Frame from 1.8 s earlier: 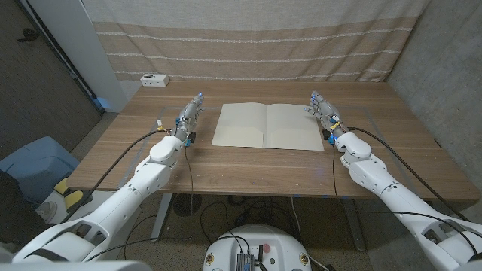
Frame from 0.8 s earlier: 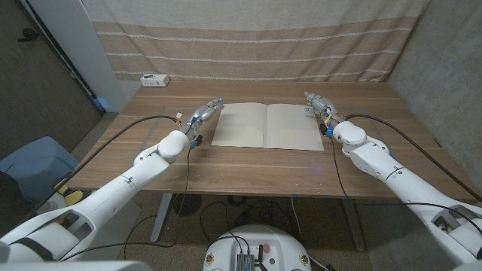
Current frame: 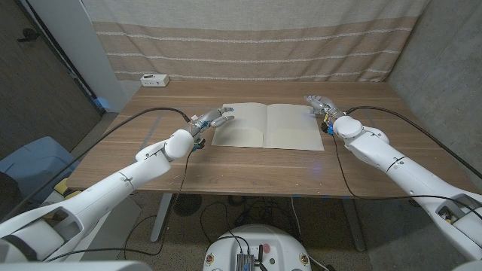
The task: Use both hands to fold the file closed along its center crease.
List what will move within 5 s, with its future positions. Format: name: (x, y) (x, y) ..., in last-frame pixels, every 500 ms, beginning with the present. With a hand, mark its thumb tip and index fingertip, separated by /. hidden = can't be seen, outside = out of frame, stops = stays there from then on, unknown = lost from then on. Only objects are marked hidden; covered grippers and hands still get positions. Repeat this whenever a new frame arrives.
left hand: (233, 117)/(233, 109) (231, 124)/(234, 118) (231, 128)/(233, 123) (230, 132)/(232, 128) stops
right hand: (310, 112)/(306, 98) (311, 112)/(306, 103) (310, 111)/(303, 105) (308, 111)/(300, 107) (309, 112)/(302, 110) (308, 112)/(302, 111) (307, 111)/(303, 109) (302, 112)/(304, 106) (298, 112)/(302, 103) (299, 109)/(303, 100) (302, 106)/(306, 96)

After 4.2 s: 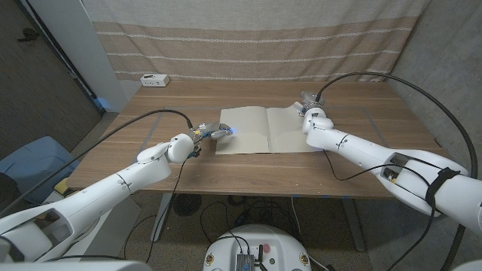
beige paper file: (269, 130) (270, 128) (271, 126) (271, 123) (268, 124) (262, 125) (256, 123) (253, 122) (250, 123) (245, 122) (244, 122)
right hand: (297, 111)/(302, 102) (301, 108)/(305, 98) (303, 105)/(307, 94) (300, 99)/(303, 89) (292, 100)/(297, 89) (283, 94)/(287, 87) (277, 85)/(283, 86) (274, 85)/(280, 87) (274, 76)/(271, 89) (272, 71)/(259, 90) (269, 72)/(258, 89)

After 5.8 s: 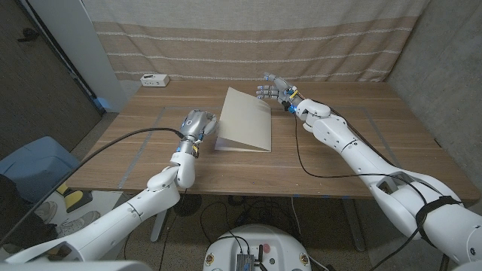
left hand: (215, 118)/(210, 114) (206, 106)/(199, 102) (216, 115)/(217, 106) (222, 123)/(223, 116) (227, 130)/(229, 125) (228, 133)/(230, 130) stops
right hand: (265, 75)/(258, 87) (264, 77)/(258, 89) (261, 90)/(258, 83) (262, 95)/(258, 89) (263, 101)/(258, 96) (264, 105)/(260, 101) (264, 109)/(261, 105) (264, 112)/(260, 109) (264, 115)/(260, 112) (262, 114)/(257, 110) (261, 112)/(256, 108)

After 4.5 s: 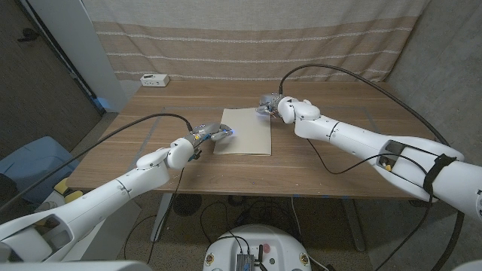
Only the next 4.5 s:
left hand: (230, 133)/(232, 131) (231, 132)/(233, 130) (231, 132)/(232, 130) (231, 132)/(232, 130) (231, 131)/(232, 128) (232, 125)/(232, 121) (228, 117)/(229, 109) (218, 110)/(221, 100) (213, 106)/(216, 92) (210, 102)/(212, 86)
right hand: (262, 114)/(257, 110) (261, 112)/(256, 108) (262, 118)/(256, 114) (263, 123)/(257, 120) (263, 122)/(257, 118) (265, 115)/(259, 110) (272, 102)/(265, 96) (280, 96)/(273, 87) (283, 98)/(281, 82) (285, 96)/(287, 80)

